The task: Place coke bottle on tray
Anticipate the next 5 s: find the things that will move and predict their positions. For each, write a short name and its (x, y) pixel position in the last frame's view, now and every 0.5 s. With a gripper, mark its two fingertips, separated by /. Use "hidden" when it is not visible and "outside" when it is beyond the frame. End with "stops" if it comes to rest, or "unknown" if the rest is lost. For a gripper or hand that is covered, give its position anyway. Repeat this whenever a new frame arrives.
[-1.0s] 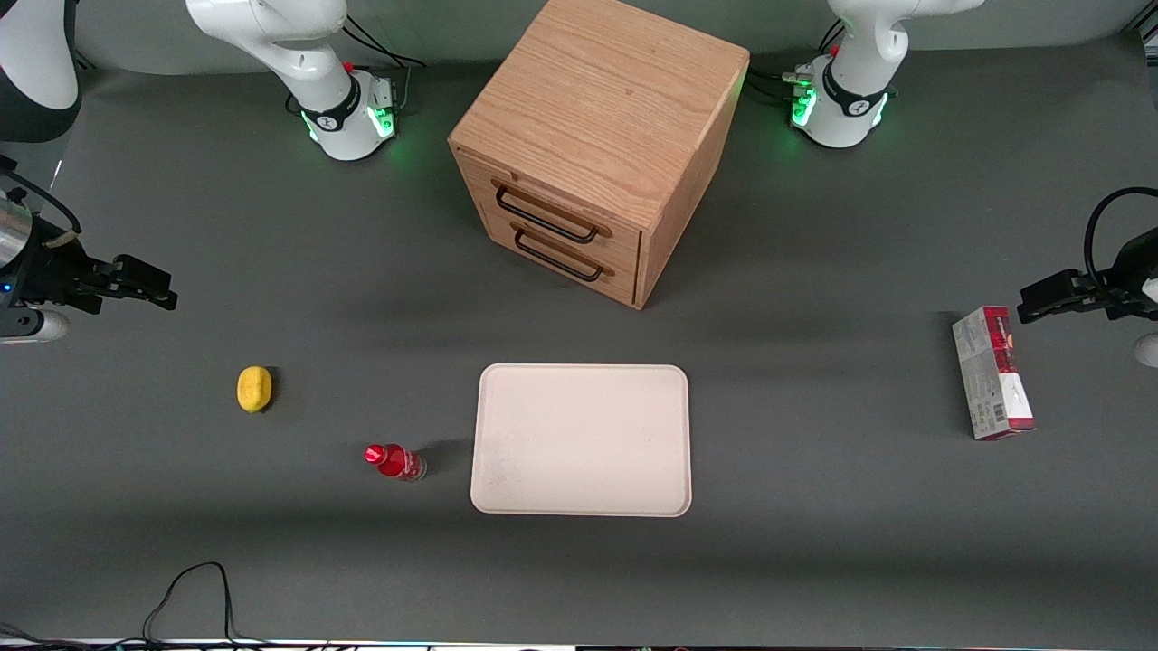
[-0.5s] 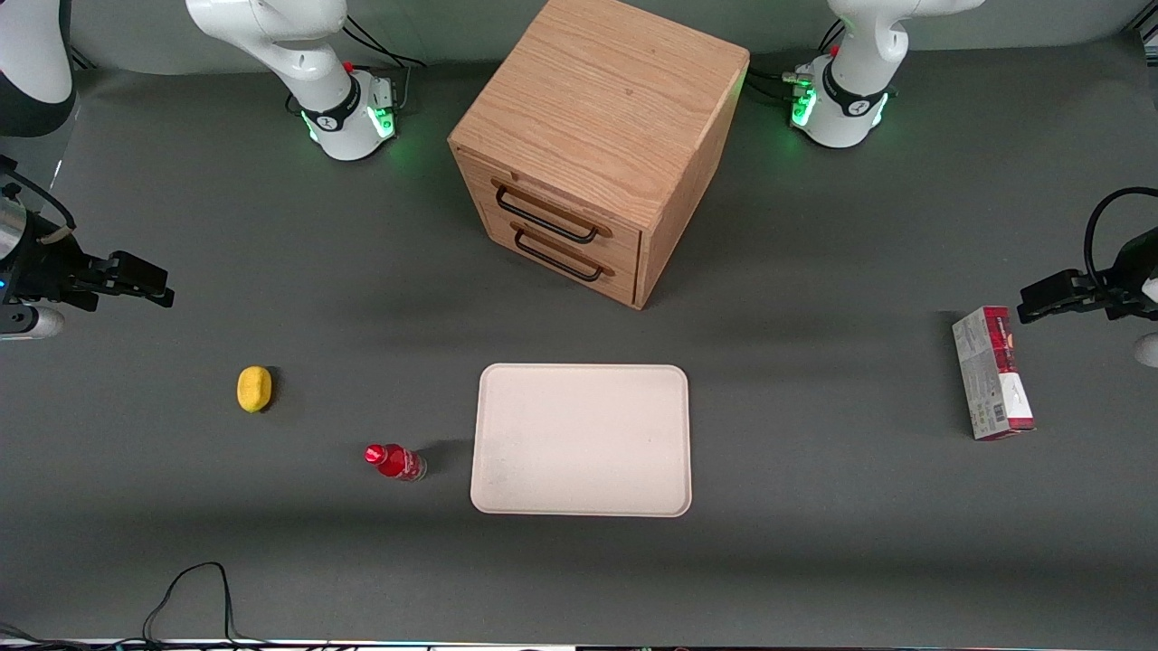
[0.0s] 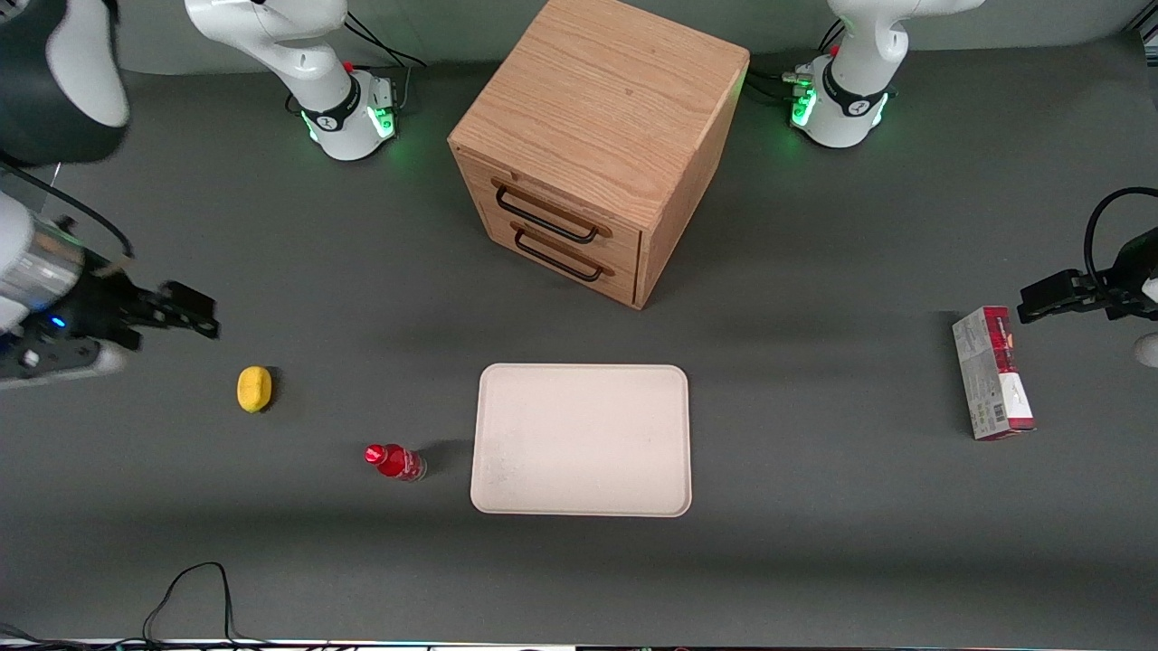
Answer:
red coke bottle: (396, 463) (396, 463) (396, 463) (396, 463) (396, 463) (396, 463) (396, 463) (396, 463) (397, 465) (346, 434) (341, 399)
gripper: (141, 340)/(212, 330) (271, 420)/(341, 403) (278, 436)/(346, 426) (298, 444)/(362, 441) (335, 456)/(394, 453) (357, 460)/(411, 457) (359, 457)/(413, 454) (371, 456)/(402, 454) (373, 460)/(392, 459) (316, 429)/(339, 428) (288, 380)/(314, 377)

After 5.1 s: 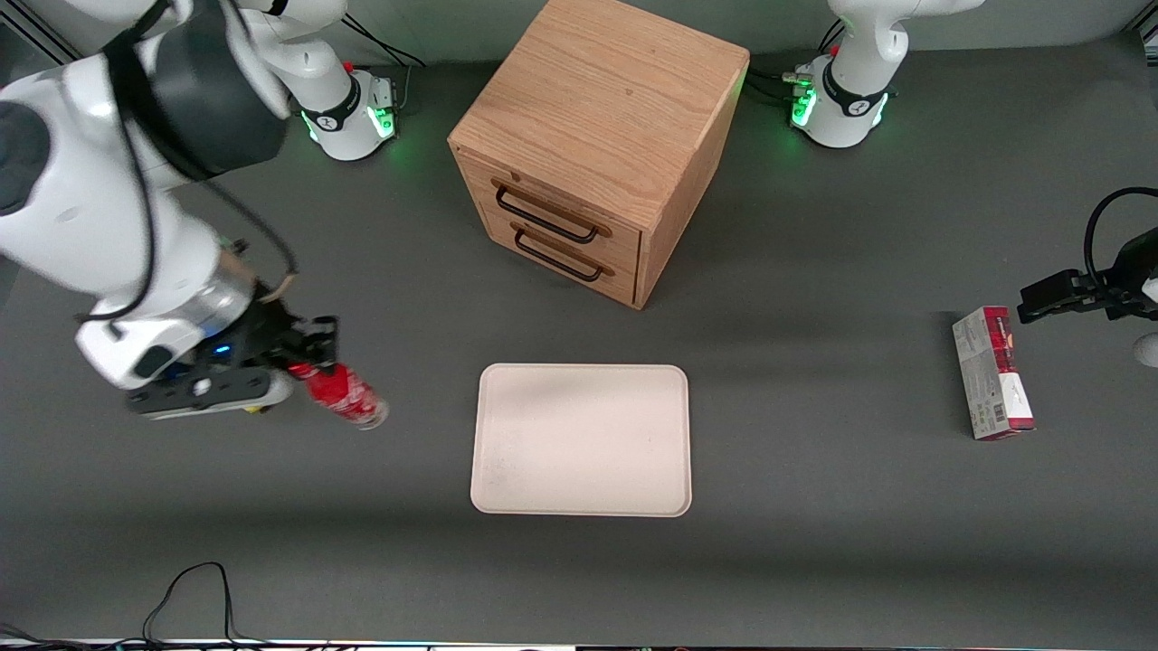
red coke bottle: (342, 392) (425, 385) (480, 419) (498, 450) stops
gripper: (306, 373)/(331, 369) (421, 341)/(446, 333) (457, 407)/(478, 401) (481, 441)/(500, 435) (477, 447)/(506, 438) (439, 433)/(498, 417) (337, 338)/(411, 322) (174, 308)/(252, 301) (97, 293)/(167, 286) (97, 299)/(168, 291) (85, 309)/(157, 302)

